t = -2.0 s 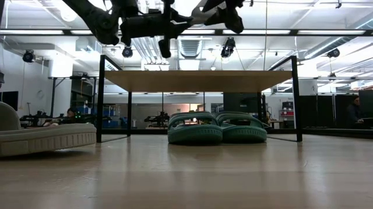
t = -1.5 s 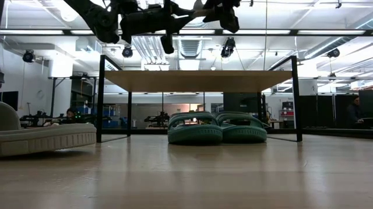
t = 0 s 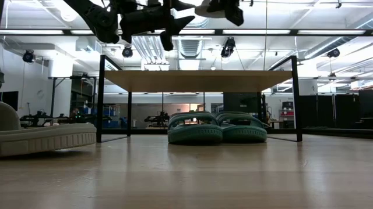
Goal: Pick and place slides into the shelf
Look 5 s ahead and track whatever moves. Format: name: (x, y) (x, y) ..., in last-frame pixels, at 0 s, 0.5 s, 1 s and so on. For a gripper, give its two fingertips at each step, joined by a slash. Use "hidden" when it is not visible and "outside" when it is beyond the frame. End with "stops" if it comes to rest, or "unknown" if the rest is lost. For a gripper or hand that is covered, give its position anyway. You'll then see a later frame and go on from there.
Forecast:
beige slide sandal: (211, 5) (225, 14) (238, 24) (240, 33) (249, 49) (258, 51) (261, 54) (263, 56) (264, 59) stops
robot's left gripper: (194, 17)/(195, 8) (194, 13)/(193, 4) (189, 7)/outside outside (186, 13)/(183, 3) stops
robot's right gripper: (209, 11)/(209, 11) (224, 7)/(223, 7) outside (245, 7)/(245, 7) (256, 33)/(256, 33) (273, 33)/(273, 33) (273, 49)/(272, 49) (276, 54)/(275, 54) (281, 53)/(272, 53) (277, 21)/(267, 25) (268, 40)/(263, 36)

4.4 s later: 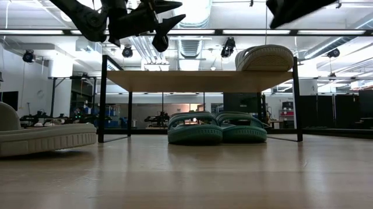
beige slide sandal: (265, 59) (265, 59) (265, 59) (267, 58) (269, 56) (273, 56) stops
robot's left gripper: (185, 16)/(183, 6) (185, 15)/(183, 6) (185, 15)/(183, 5) (185, 15)/(183, 5) (185, 15)/(183, 6) (185, 15)/(183, 6) (185, 15)/(183, 6) (185, 15)/(183, 6) outside outside (129, 1)/outside
robot's right gripper: (283, 22)/(271, 28) (268, 41)/(262, 38) (264, 49)/(260, 43) (264, 49)/(263, 47) (269, 46)/(269, 45) (275, 43)/(275, 43) (277, 42)/(276, 41) (281, 20)/(277, 19) outside outside outside

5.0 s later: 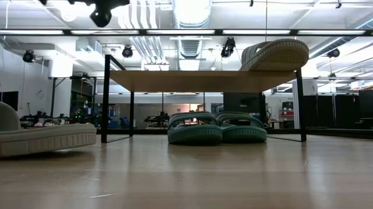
robot's left gripper: (129, 1)/outside (106, 19)/(107, 8) (58, 48)/(65, 39) (22, 59)/(32, 52) (23, 77)/(34, 72) (29, 72)/(40, 66) (41, 72)/(51, 66) (11, 70)/(23, 63) outside outside outside

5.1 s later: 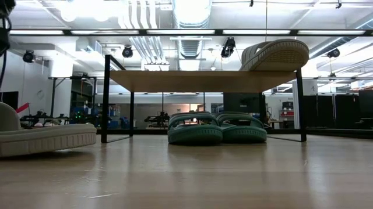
beige slide sandal: (36, 135) (35, 136) (35, 136) (41, 135) (49, 135) (56, 134) (59, 133) (62, 133) (65, 133) (68, 112) (70, 73)

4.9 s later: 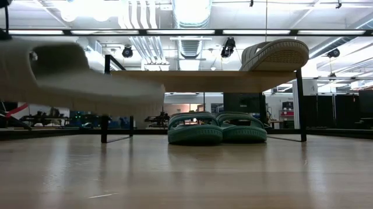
beige slide sandal: (69, 82) (76, 35) (85, 23) (91, 14) (94, 8) hidden hidden hidden hidden hidden hidden

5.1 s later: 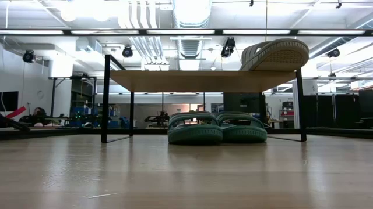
beige slide sandal: hidden hidden hidden hidden hidden hidden hidden (167, 1) (171, 1) (203, 5) (201, 2)
robot's left gripper: outside outside outside outside outside outside outside outside outside outside outside/(184, 5)

